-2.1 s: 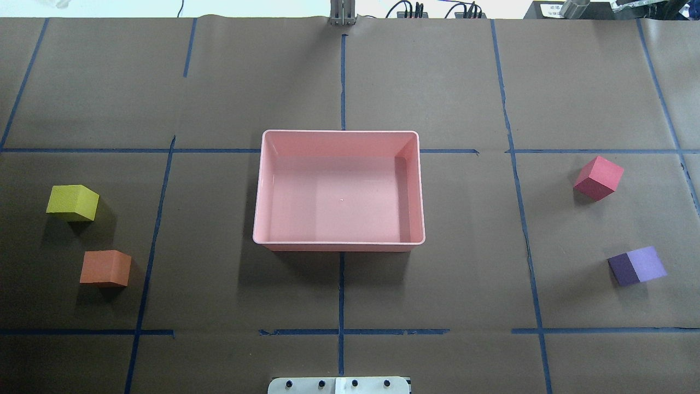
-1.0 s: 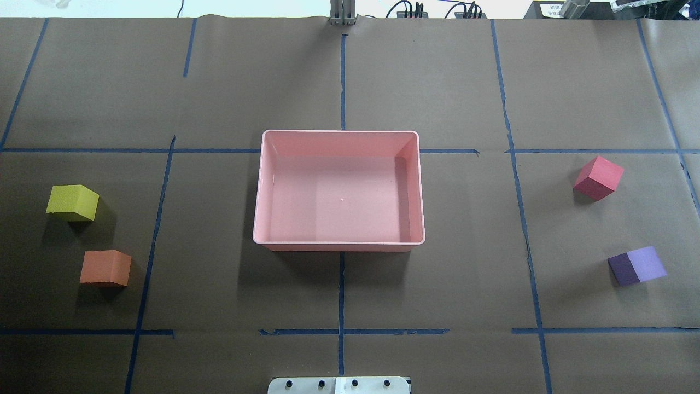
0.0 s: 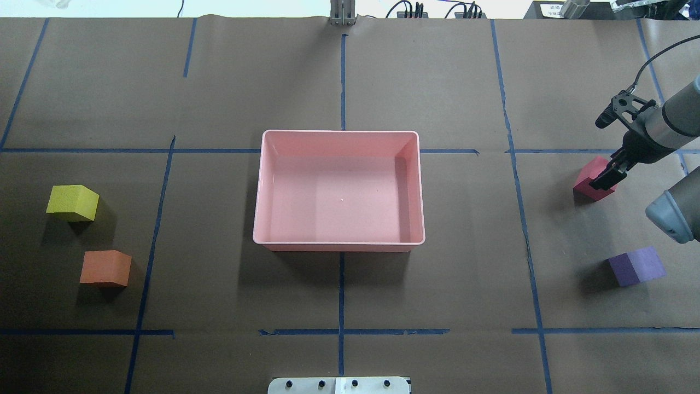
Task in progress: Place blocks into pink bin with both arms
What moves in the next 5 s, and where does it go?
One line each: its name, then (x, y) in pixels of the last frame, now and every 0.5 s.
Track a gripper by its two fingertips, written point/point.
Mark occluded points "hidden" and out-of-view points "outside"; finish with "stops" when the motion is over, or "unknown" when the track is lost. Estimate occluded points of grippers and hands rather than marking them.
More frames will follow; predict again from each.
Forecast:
red block: (596, 180) (590, 180) (567, 171) (502, 154) (421, 171) (351, 198) (339, 203) stops
yellow block: (73, 202) (73, 202) (73, 202) (73, 202) (73, 202) (73, 202) (73, 202) (73, 202) (73, 202) (73, 202) (93, 186)
robot's left gripper: outside outside outside outside outside outside outside (13, 190)/(52, 191) (46, 201)/(84, 200) (56, 210)/(88, 210) (79, 197)/(102, 197)
robot's right gripper: (592, 187)/(612, 162) (582, 199)/(598, 178) (565, 182)/(580, 166) (488, 158)/(513, 154) (387, 175)/(417, 179) (344, 192)/(389, 200) (366, 176)/(413, 179) (420, 153)/(466, 152) (435, 152)/(481, 149) (441, 155)/(487, 152) (453, 158)/(498, 152)

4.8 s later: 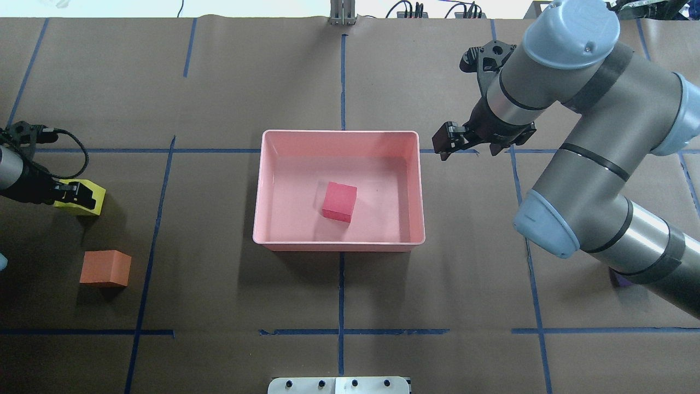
yellow block: (81, 197) (119, 164) (199, 134) (272, 168) (304, 173) (303, 162) stops
purple block: (637, 266) (637, 266) (637, 266) (637, 266) (637, 266) (636, 266) (636, 266) (636, 266) (627, 265) (598, 238) (564, 214)
robot's left gripper: (70, 205)/(94, 205) (110, 173)/(132, 172) (186, 141)/(209, 135) (274, 166)/(299, 160) (278, 176)/(321, 165) (278, 176)/(322, 166) (279, 180)/(323, 170) (278, 182)/(322, 172) (278, 182)/(321, 172) (261, 186)/(304, 180) (204, 187)/(247, 195)
robot's right gripper: (445, 156)/(491, 152) (488, 167)/(532, 156) (568, 200)/(607, 182) (616, 234)/(651, 215) (629, 243)/(663, 228) (640, 251)/(678, 243) (632, 263)/(670, 254) (625, 277)/(662, 266) (618, 280)/(644, 271) (587, 255)/(611, 248) (510, 209)/(538, 206)

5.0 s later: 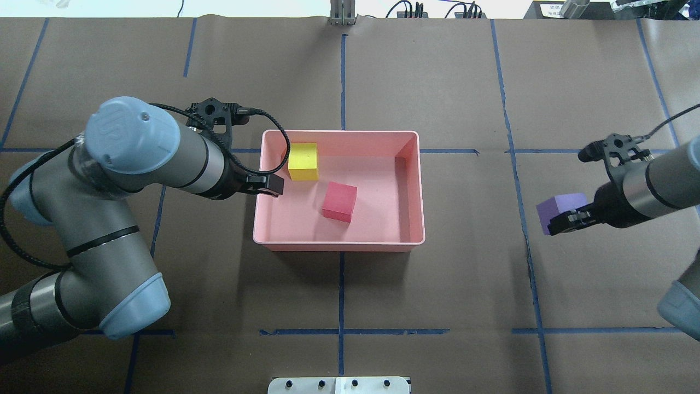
purple block: (563, 213) (467, 192) (401, 207) (393, 225) stops
orange block: (106, 268) (106, 268) (106, 268) (106, 268) (106, 268) (104, 269) (126, 257) (172, 232) (220, 207) (274, 184) (296, 217)
robot's left gripper: (203, 186)/(246, 195) (116, 176)/(156, 192) (51, 205)/(93, 215) (54, 232)/(98, 230) (77, 264)/(121, 260) (84, 269)/(127, 266) (99, 268)/(126, 266) (127, 243)/(154, 241) (208, 204)/(236, 202) (259, 183)/(291, 180) (219, 174)/(267, 178)
robot's right gripper: (509, 209)/(536, 205) (412, 194)/(443, 196) (367, 194)/(407, 199) (366, 194)/(414, 199) (376, 198)/(424, 202) (381, 200)/(429, 203) (388, 187)/(436, 189) (431, 170)/(479, 165) (510, 158)/(555, 144) (601, 158)/(642, 139) (693, 177)/outside

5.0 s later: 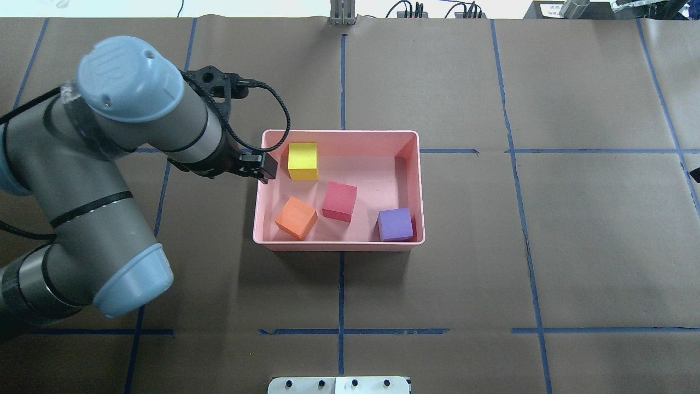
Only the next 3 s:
robot's left gripper: (218, 173)/(266, 178) (121, 138)/(166, 153) outside/(1, 141) outside outside outside outside
robot's right gripper: (695, 178)/outside outside outside stops

